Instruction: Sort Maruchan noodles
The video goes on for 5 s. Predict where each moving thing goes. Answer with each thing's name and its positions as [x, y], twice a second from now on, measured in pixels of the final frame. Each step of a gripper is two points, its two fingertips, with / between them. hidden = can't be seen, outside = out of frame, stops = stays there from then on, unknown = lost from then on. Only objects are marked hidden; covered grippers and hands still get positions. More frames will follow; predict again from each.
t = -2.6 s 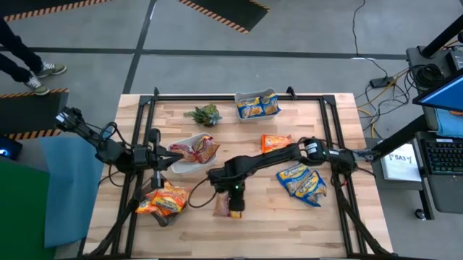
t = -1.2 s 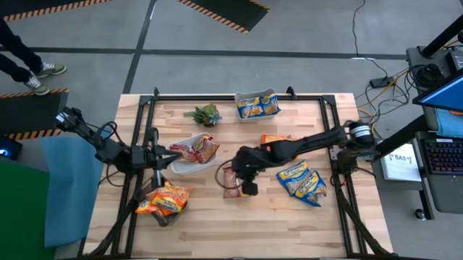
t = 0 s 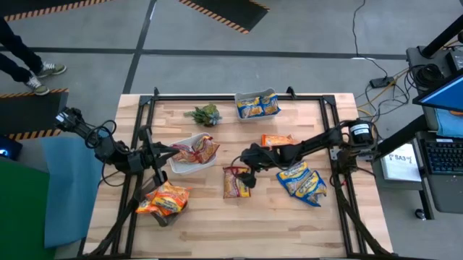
dark red noodle packet: [237, 182] [237, 182] [235, 182] [234, 183] [232, 183] [221, 163] [211, 152] [201, 145] [195, 146] stops
robot's right gripper: [235, 176]/[239, 162] [234, 176]/[238, 163] [230, 179]/[233, 166] [228, 179]/[229, 172] [227, 176]/[227, 176] [221, 161]/[221, 161] [217, 143]/[217, 143] [203, 132]/[203, 132] [195, 138]/[196, 137] [194, 141]/[198, 135] [196, 144]/[198, 142]

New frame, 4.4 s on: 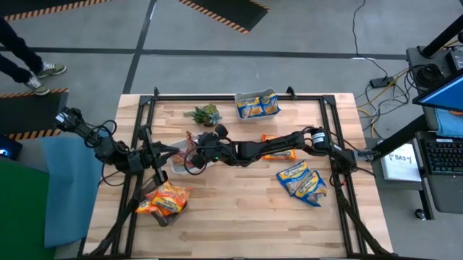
robot's right gripper: [194, 141]/[198, 135] [195, 144]/[197, 141] [200, 143]/[201, 141] [225, 150]/[231, 142] [248, 148]/[257, 139] [273, 140]/[284, 134] [283, 143]/[294, 139] [282, 145]/[292, 143] [277, 147]/[286, 146] [275, 147]/[280, 146] [275, 146]/[275, 146]

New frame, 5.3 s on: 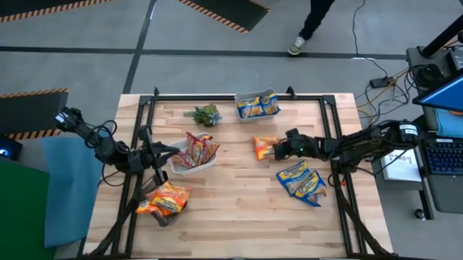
orange noodle packet: [268, 147] [261, 146] [253, 145] [231, 151] [201, 161] [177, 175] [158, 191] [154, 194] stops
robot's left gripper: [179, 150]/[179, 150] [179, 150]/[179, 150] [179, 150]/[179, 150] [179, 150]/[179, 150] [179, 150]/[179, 150] [178, 149]/[178, 149] [176, 148]/[176, 148] [177, 143]/[177, 143] [176, 143]/[176, 143] [168, 141]/[168, 141] [168, 141]/[168, 141]
robot's right gripper: [272, 145]/[272, 145] [265, 143]/[265, 143] [261, 142]/[261, 142] [243, 144]/[243, 144] [210, 159]/[210, 159] [184, 170]/[184, 170] [168, 182]/[168, 182] [163, 187]/[163, 185] [167, 181]/[166, 174] [166, 179]/[165, 176] [167, 183]/[166, 181]

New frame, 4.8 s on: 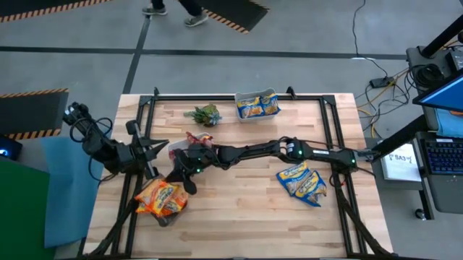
robot's left gripper: [168, 141]/[168, 141] [169, 142]/[169, 142] [179, 152]/[179, 152] [195, 169]/[195, 169] [180, 180]/[180, 180] [158, 189]/[158, 189] [153, 189]/[153, 189] [151, 193]/[151, 193] [159, 196]/[159, 196] [204, 182]/[204, 182] [210, 156]/[210, 156]
robot's right gripper: [166, 181]/[166, 180] [180, 186]/[179, 183] [213, 183]/[213, 182] [240, 175]/[239, 173] [253, 170]/[252, 168] [254, 168]/[253, 166] [254, 168]/[253, 166] [254, 168]/[253, 166] [253, 165]/[252, 163] [259, 173]/[259, 171] [298, 176]/[298, 175]

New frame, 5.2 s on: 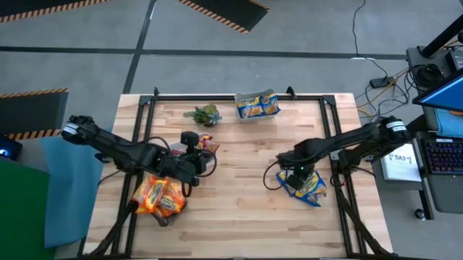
blue noodle packet: [294, 178] [263, 175] [258, 174] [259, 174] [259, 174] [259, 173] [256, 171] [253, 168] [252, 147] [252, 115] [248, 103]
blue noodle packet: [310, 188] [296, 195] stops
robot's left gripper: [210, 154]/[210, 154] [214, 154]/[214, 154] [229, 164]/[229, 164] [245, 175]/[245, 175] [250, 181]/[250, 181] [250, 181]/[250, 181] [250, 181]/[250, 181] [248, 178]/[248, 178] [237, 161]/[237, 161] [221, 147]/[221, 147] [208, 139]/[208, 139]
robot's right gripper: [301, 177]/[302, 176] [260, 175]/[260, 173] [260, 167]/[260, 165] [279, 166]/[281, 161] [273, 173]/[280, 167] [261, 178]/[267, 171] [255, 178]/[258, 174] [256, 174]/[256, 174] [258, 152]/[258, 152] [257, 117]/[257, 117] [248, 101]/[248, 100]

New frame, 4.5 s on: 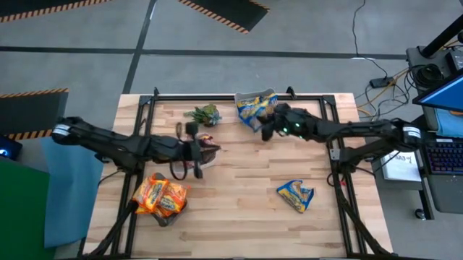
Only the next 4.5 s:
blue noodle packet: [252, 115] [248, 103] stops
blue noodle packet: [296, 195] [296, 195] [296, 195] [296, 195] [296, 195] [296, 195] [296, 195] [296, 195] hidden [265, 170]
robot's left gripper: [221, 147]/[221, 147] [208, 139]/[208, 139] stops
robot's right gripper: [257, 117]/[257, 117] [248, 101]/[248, 100] [243, 102]/[245, 101] [250, 100]/[256, 96] [247, 94]/[247, 94] [252, 106]/[252, 106] [254, 102]/[254, 102] [273, 159]/[273, 159] [313, 206]/[313, 206] [285, 183]/[285, 183]

